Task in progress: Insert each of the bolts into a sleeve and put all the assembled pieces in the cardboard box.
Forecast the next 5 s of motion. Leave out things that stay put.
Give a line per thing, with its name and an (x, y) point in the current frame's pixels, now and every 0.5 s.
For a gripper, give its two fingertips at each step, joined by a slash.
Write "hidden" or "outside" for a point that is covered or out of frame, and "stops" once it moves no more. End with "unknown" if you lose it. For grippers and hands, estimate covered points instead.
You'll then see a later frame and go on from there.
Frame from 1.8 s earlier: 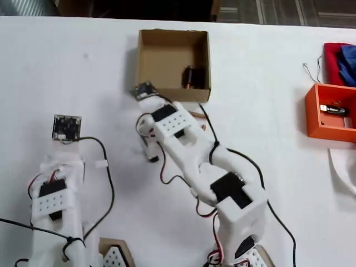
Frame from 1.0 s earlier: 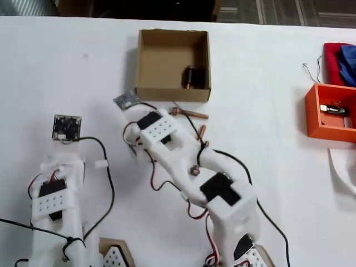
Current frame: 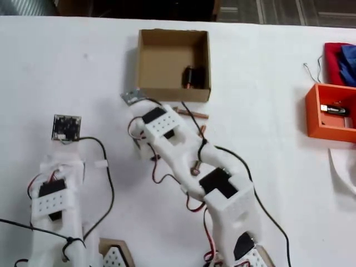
black sleeve: hidden hidden (275, 106) (294, 115) (303, 118) stops
copper bolt: (197, 142) (197, 142) (197, 142) (197, 142) (197, 142) (197, 142) (196, 141) (195, 141) (195, 140) (194, 139) (182, 138)
left gripper: (76, 174)/(81, 174) (76, 174)/(81, 174) (81, 151)/(87, 154) (149, 127)/(157, 131) (180, 135)/(189, 141) (188, 137)/(197, 144) (189, 139)/(199, 145) (189, 139)/(198, 145) (190, 137)/(199, 143) (191, 137)/(197, 142) (178, 137)/(183, 141)
right gripper: (154, 159)/(162, 153) (187, 114)/(196, 111) (268, 107)/(281, 111) (288, 115)/(299, 120) (297, 118)/(308, 123) stops

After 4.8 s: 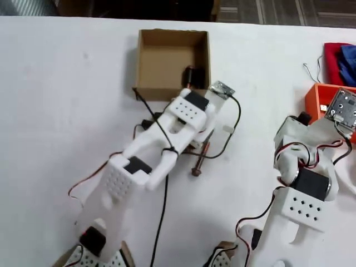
black sleeve: (303, 120) (303, 120) (303, 120) (299, 119) (295, 119) stops
copper bolt: (194, 139) (164, 137) (134, 134) (115, 136) (98, 139) (95, 140) stops
left gripper: (191, 137)/(196, 141) (159, 135)/(163, 140) (127, 133)/(130, 138) (105, 132)/(109, 138) (86, 131)/(91, 138) (77, 129)/(90, 132) (77, 139)/(92, 130) (79, 145)/(93, 131) (86, 148)/(93, 137) (89, 142)/(96, 136) (91, 136)/(98, 135)
right gripper: (297, 118)/(308, 125) (297, 118)/(308, 125) (297, 118)/(308, 125) (293, 119)/(304, 124) (288, 119)/(300, 124) stops

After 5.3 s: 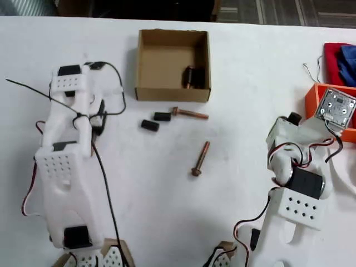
black sleeve: (294, 119) (294, 119) (294, 119) (292, 124) (249, 121) (213, 120) (205, 117) (200, 116) (193, 120) stops
copper bolt: (95, 140) (95, 139) (95, 136) (81, 122) (70, 101) (87, 98) (117, 98) (156, 93) (188, 85) (190, 83) (190, 83)
left gripper: (93, 132)/(99, 135) (93, 131)/(100, 133) (93, 127)/(99, 129) (79, 108)/(86, 110) (65, 99)/(76, 98) (81, 98)/(93, 98) (108, 94)/(120, 95) (146, 84)/(157, 85) (180, 75)/(191, 76) (182, 75)/(194, 78) (182, 75)/(194, 78)
right gripper: (287, 119)/(299, 124) (287, 119)/(299, 124) (287, 119)/(299, 124) (285, 122)/(297, 128) (242, 120)/(255, 121) (207, 119)/(219, 118) (198, 116)/(212, 115) (193, 116)/(206, 113) (187, 120)/(200, 116) stops

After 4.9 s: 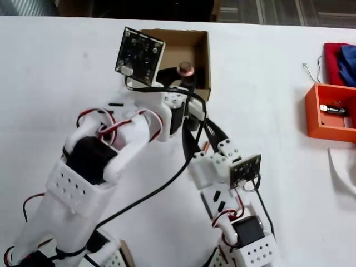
black sleeve: (193, 121) hidden hidden hidden hidden hidden (192, 123) (188, 98) (184, 78) hidden hidden
copper bolt: (189, 81) (197, 88) (194, 99) (191, 109) (192, 116) (194, 119) (194, 121) (189, 96) (184, 75) (181, 66) (177, 57)
left gripper: (180, 72)/(192, 76) (191, 84)/(202, 88) (188, 95)/(199, 100) (186, 107)/(196, 111) (184, 112)/(195, 119) (151, 109)/(165, 116) (70, 99)/(87, 98) (74, 140)/(86, 140) (77, 174)/(85, 174) stops
right gripper: (187, 121)/(200, 116) (187, 121)/(200, 116) (186, 121)/(199, 116) (185, 121)/(197, 117) (186, 121)/(198, 117) (187, 122)/(200, 117) (186, 122)/(200, 119) (181, 99)/(195, 95) (177, 79)/(190, 74) (175, 70)/(187, 66) (173, 60)/(184, 57)

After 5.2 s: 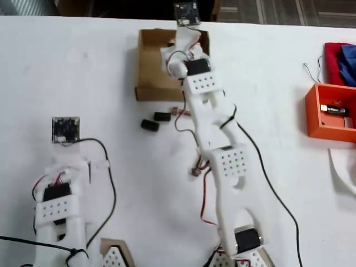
copper bolt: (176, 53) (176, 62) (176, 70) (177, 75) hidden hidden hidden (179, 77) (179, 77) hidden hidden
right gripper: (172, 57)/(182, 54) (173, 64)/(183, 62) (173, 72)/(183, 69) (173, 77)/(184, 74) (173, 75)/(185, 72) (167, 86)/(180, 82) (159, 107)/(171, 101) (150, 129)/(162, 121) (147, 129)/(159, 121) (150, 130)/(161, 122) (156, 130)/(165, 123)

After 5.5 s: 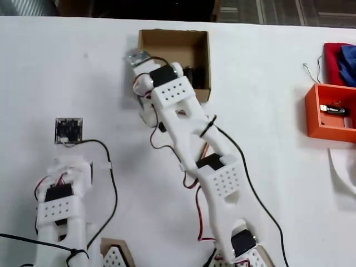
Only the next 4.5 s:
right gripper: (162, 130)/(170, 124) (160, 116)/(168, 111) (174, 142)/(183, 137) (178, 153)/(186, 147) (179, 154)/(188, 148) (178, 154)/(188, 148) (178, 154)/(187, 147) (179, 154)/(188, 147) (182, 153)/(190, 147) (225, 93)/(236, 92)

